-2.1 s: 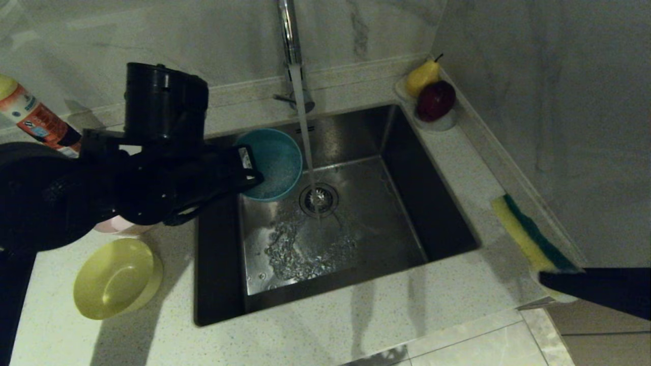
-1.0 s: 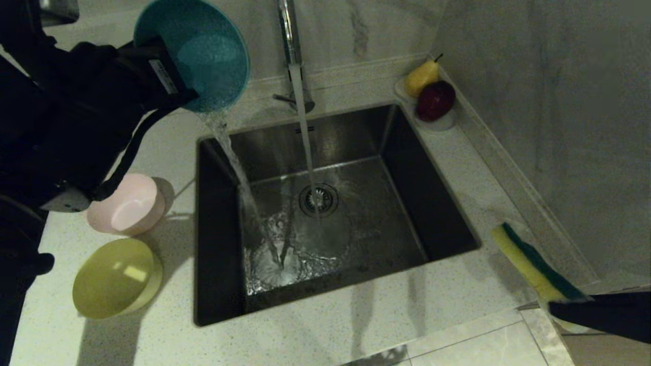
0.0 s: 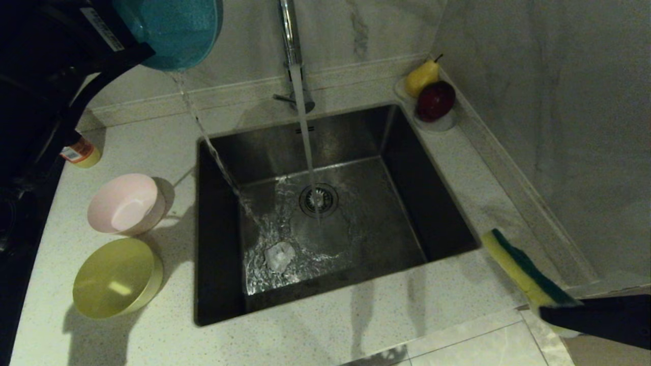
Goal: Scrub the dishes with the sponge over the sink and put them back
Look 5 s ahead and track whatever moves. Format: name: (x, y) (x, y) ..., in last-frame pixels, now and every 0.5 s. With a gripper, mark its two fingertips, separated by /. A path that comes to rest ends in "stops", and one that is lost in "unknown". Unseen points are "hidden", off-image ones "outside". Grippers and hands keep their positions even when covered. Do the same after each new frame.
teal bowl: (161, 14) (163, 24) (190, 89) (231, 185) (260, 214) (272, 203) (276, 203) (276, 211) (275, 216) stops
yellow and green sponge: (530, 279) (526, 280) (512, 269) (488, 249) (426, 241) (355, 231) (305, 226) (287, 227) (284, 226) (279, 229) (278, 240)
robot's left gripper: outside outside (167, 87)/(169, 87) (214, 195)/(216, 195) (241, 211)/(242, 211) (244, 190)/(245, 190) (247, 196)/(249, 196) (248, 200)/(250, 200) stops
robot's right gripper: (542, 315)/(542, 314) (538, 319)/(539, 318) (545, 297)/(545, 296) (528, 276)/(527, 275) (440, 289)/(440, 288) (360, 268)/(362, 268) (300, 254)/(302, 254) (285, 263)/(287, 263) (281, 246)/(283, 246) (274, 251)/(276, 251) (267, 272)/(269, 272)

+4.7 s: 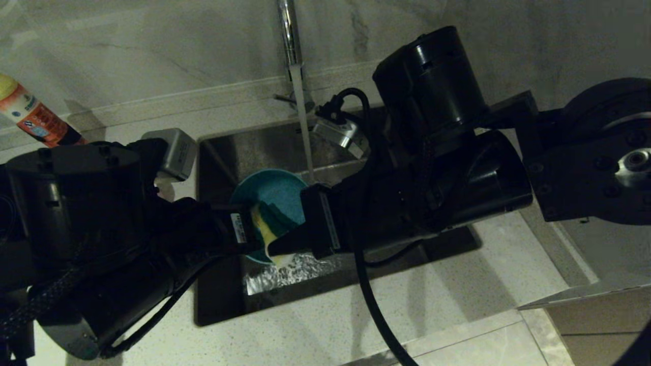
teal bowl: (273, 216) (275, 217) (273, 220) (270, 223) (268, 226) (267, 224) (267, 222) (269, 226) (271, 231) (269, 226) (267, 220)
yellow and green sponge: (277, 233) (279, 246) (279, 235) (279, 222) (279, 211) (281, 219) (289, 233) (279, 224) (270, 216) (271, 225) (272, 235)
robot's right gripper: (268, 257)/(270, 257) (271, 277)/(272, 277) (287, 245)/(289, 245) (278, 226)/(280, 227) (271, 228)/(272, 228) (278, 243)/(279, 243) (295, 261)/(296, 261) (269, 261)/(271, 261) (261, 235)/(263, 235) (277, 235)/(279, 235) (291, 252)/(293, 252)

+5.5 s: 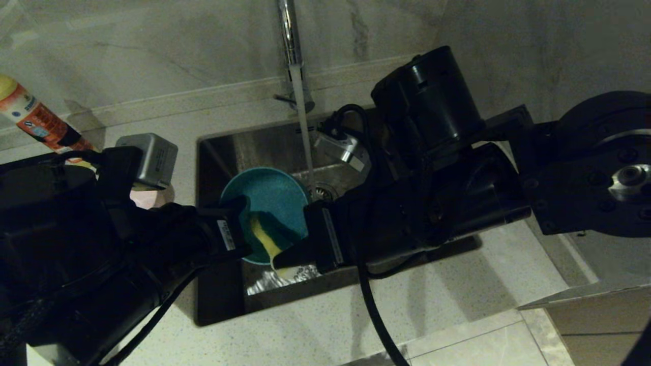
teal bowl: (265, 216) (264, 219) (263, 228) (262, 229) (262, 228) (263, 222) (264, 216) (261, 211) (258, 207) (276, 199) (290, 192)
yellow and green sponge: (274, 244) (276, 225) (278, 212) (275, 212) (271, 216) (271, 228) (271, 241) (288, 241) (410, 165) (487, 153) (507, 171)
robot's left gripper: (238, 199)/(240, 199) (238, 203)/(240, 203) (237, 210)/(239, 210) (237, 211)/(239, 211) (236, 211)/(238, 211) (233, 213)/(235, 214) (235, 200)/(237, 200) (234, 197)/(236, 197) (228, 204)/(230, 204) (254, 200)/(255, 200) (265, 197)/(267, 196)
robot's right gripper: (274, 269)/(276, 269) (268, 249)/(270, 249) (273, 224)/(275, 224) (270, 230)/(271, 230) (260, 238)/(261, 238) (272, 235)/(274, 235) (278, 275)/(280, 275) (276, 279)/(277, 279) (418, 190)/(419, 190) (507, 186)/(506, 186) (519, 200)/(518, 200)

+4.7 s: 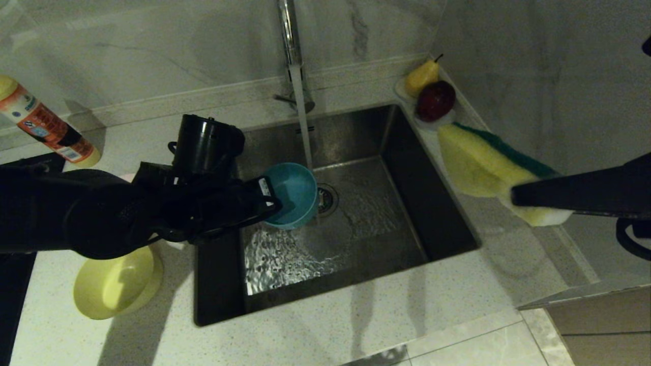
teal bowl: (287, 195) (293, 189) (299, 183) (298, 183) (297, 183) (295, 185) (269, 173) (242, 141) (224, 111) (230, 121) (218, 87)
yellow and green sponge: (500, 173) (511, 172) (514, 180) (512, 179) (511, 180) (509, 187) (507, 198) (500, 197) (482, 199) (475, 199) (475, 203)
robot's left gripper: (261, 200)/(263, 200) (269, 192)/(270, 192) (276, 187)/(278, 187) (276, 189)/(277, 188) (273, 188)/(275, 187) (271, 189)/(273, 188) (242, 178)/(243, 177) (210, 137)/(212, 136) (188, 101)/(190, 100) (195, 107)/(197, 107) (185, 66)/(187, 66)
robot's right gripper: (513, 202)/(512, 203) (527, 198)/(526, 198) (525, 207)/(524, 207) (521, 208)/(520, 208) (525, 208)/(524, 209) (522, 213)/(521, 214) (520, 226)/(519, 227) (512, 225)/(512, 225) (490, 226)/(490, 226) stops

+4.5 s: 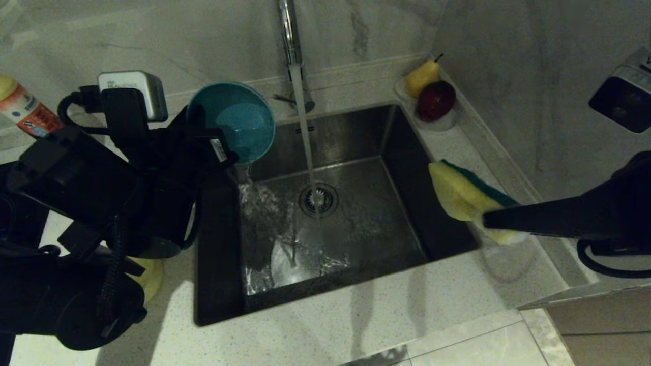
teal bowl: (231, 123) (219, 90) (206, 56) (195, 30) (199, 41) (215, 109) (115, 132) (7, 156) (0, 185) hidden hidden
yellow and green sponge: (475, 199) (475, 203) (474, 206) (474, 209) (480, 211) (507, 206) (506, 219) (504, 234) (492, 239) (493, 246) (495, 253)
robot's left gripper: (196, 109)/(198, 109) (187, 70)/(189, 70) (156, 14)/(159, 15) outside (155, 8)/(158, 9) (189, 107)/(191, 107) (82, 148)/(84, 147) outside outside outside outside
robot's right gripper: (486, 225)/(485, 226) (486, 226)/(486, 227) (484, 229)/(484, 229) (484, 234)/(484, 234) (489, 239)/(488, 239) (521, 234)/(520, 235) (517, 244)/(516, 244) (516, 260)/(515, 260) (500, 262)/(500, 263) (500, 270)/(500, 270) (505, 278)/(505, 279)

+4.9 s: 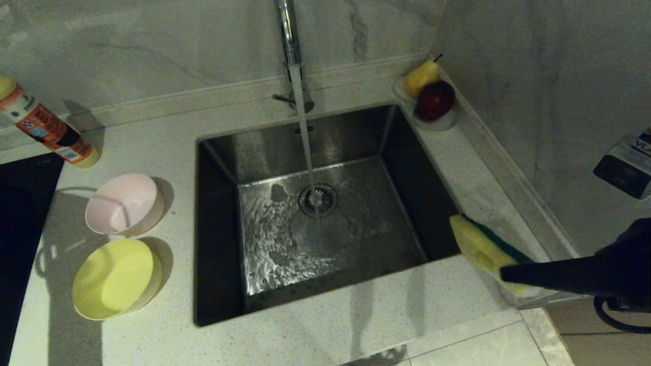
yellow and green sponge: (494, 253) (502, 252) (509, 251) (513, 250) (509, 253) (506, 249) (505, 243) (503, 244) (504, 244) (505, 245) (510, 245)
robot's left gripper: outside outside outside outside outside (27, 237)/(29, 236) (31, 235)/(68, 213) (45, 236)/(98, 209) (57, 229)/(114, 200) (66, 246)/(123, 215) (79, 244)/(113, 226)
robot's right gripper: (504, 278)/(504, 278) (513, 277)/(513, 278) (522, 277)/(522, 277) (525, 274)/(525, 274) (519, 278)/(519, 278) (513, 273)/(513, 273) (517, 267)/(517, 267) (510, 265)/(510, 265) (512, 266)/(512, 266) (513, 268)/(513, 269) (518, 269)/(518, 269)

